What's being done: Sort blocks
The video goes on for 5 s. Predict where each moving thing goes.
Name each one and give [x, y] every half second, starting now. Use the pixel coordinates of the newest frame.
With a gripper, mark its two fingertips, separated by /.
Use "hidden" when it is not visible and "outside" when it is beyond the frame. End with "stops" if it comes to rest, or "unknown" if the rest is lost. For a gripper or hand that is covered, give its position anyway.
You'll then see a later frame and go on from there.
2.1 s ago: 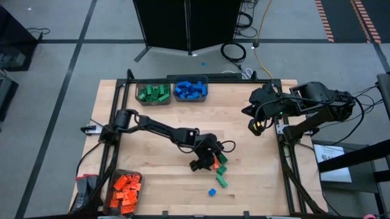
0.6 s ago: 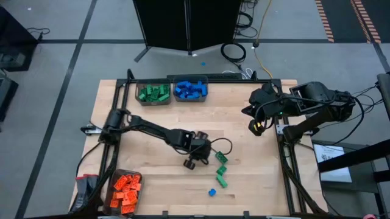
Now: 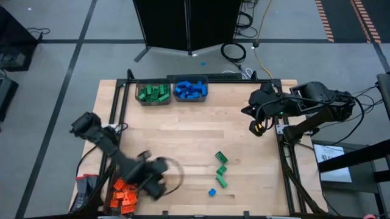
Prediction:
wide green block: [221, 158] [221, 158] [221, 158] [221, 158] [221, 158] [221, 158] [221, 158] [221, 158] [222, 157] [221, 147] [216, 113]
robot's left gripper: [160, 168]/[161, 171] [125, 185]/[127, 187] [121, 184]/[127, 190] [146, 164]/[154, 171] [202, 146]/[203, 157] [219, 143]/[214, 152] [224, 154]/[217, 162] [225, 155]/[219, 162] [222, 157]/[216, 163] [224, 152]/[223, 156] [207, 102]/[208, 107]
robot's right gripper: [242, 111]/[242, 111] [240, 110]/[240, 110] [239, 110]/[239, 110] [236, 112]/[236, 112] [234, 125]/[234, 125] [240, 133]/[240, 133] stops

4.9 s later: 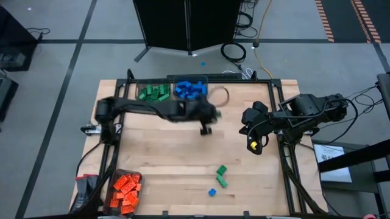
wide green block: [216, 113] hidden [157, 91] [157, 92] stops
robot's left gripper: [216, 114]/[216, 119] [164, 80]/[168, 83] [148, 89]/[153, 90] [147, 91]/[153, 92] [157, 92]/[168, 94] [189, 108]/[193, 119] [206, 138]/[203, 153] [226, 160]/[216, 173] [234, 170]/[223, 182] [230, 177]/[219, 188] [227, 174]/[218, 184]

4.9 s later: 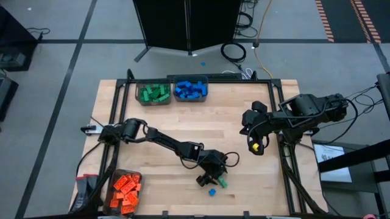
long light green block: [222, 181] [223, 177] [226, 169] [217, 149] [190, 115] [164, 80] [156, 83] [157, 88] hidden [156, 94] [156, 94]
robot's left gripper: [227, 174]/[218, 185] [227, 170]/[222, 178] [227, 164]/[225, 169] [230, 153]/[229, 156] [205, 96]/[208, 98] [164, 72]/[168, 73] [154, 85]/[157, 85] [156, 91]/[160, 91] [166, 90]/[172, 92] [193, 111]/[195, 119] [212, 130]/[211, 140]

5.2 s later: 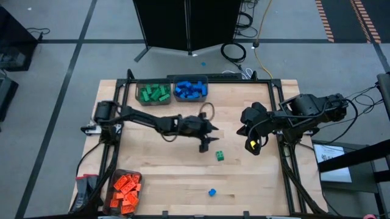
robot's left gripper: [218, 130]/[219, 139] [221, 155]/[217, 163] [229, 150]/[225, 158] [227, 148]/[227, 157] [224, 152]/[225, 161] [220, 147]/[223, 160] [218, 148]/[222, 162] [217, 150]/[221, 161] [218, 152]/[220, 158] [213, 123]/[215, 127] [174, 89]/[179, 93]

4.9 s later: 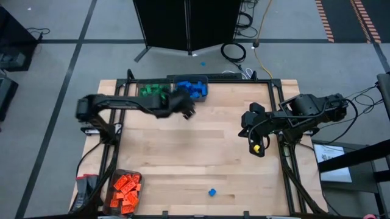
robot's left gripper: [184, 95]/[188, 99] [144, 86]/[149, 87] [148, 89]/[152, 89] [152, 87]/[158, 88] [172, 98]/[178, 101] [187, 134]/[188, 142] [208, 161]/[208, 172] [215, 187]/[212, 200] stops

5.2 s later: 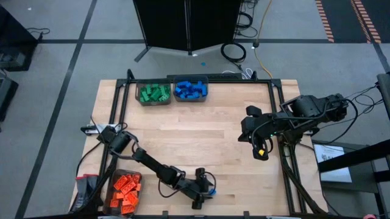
small blue block: [212, 192] [212, 187] [214, 182] [215, 178] [217, 150] [204, 99] hidden hidden [194, 96] stops
robot's left gripper: [214, 186]/[213, 198] [213, 184]/[213, 191] [213, 181]/[213, 186] [213, 179]/[214, 184] [217, 155]/[219, 160] [203, 102]/[206, 105] [195, 80]/[198, 82] [197, 87]/[201, 91] [199, 84]/[205, 91] [169, 59]/[176, 68] [106, 66]/[108, 78]
robot's right gripper: [239, 140]/[239, 139] [239, 140]/[239, 139] [238, 140]/[238, 139] [238, 140]/[238, 139] [238, 140]/[238, 139] [239, 140]/[239, 139] [239, 140]/[239, 139] [239, 140]/[239, 139] [237, 135]/[237, 134] [249, 130]/[249, 129] [299, 106]/[298, 105]

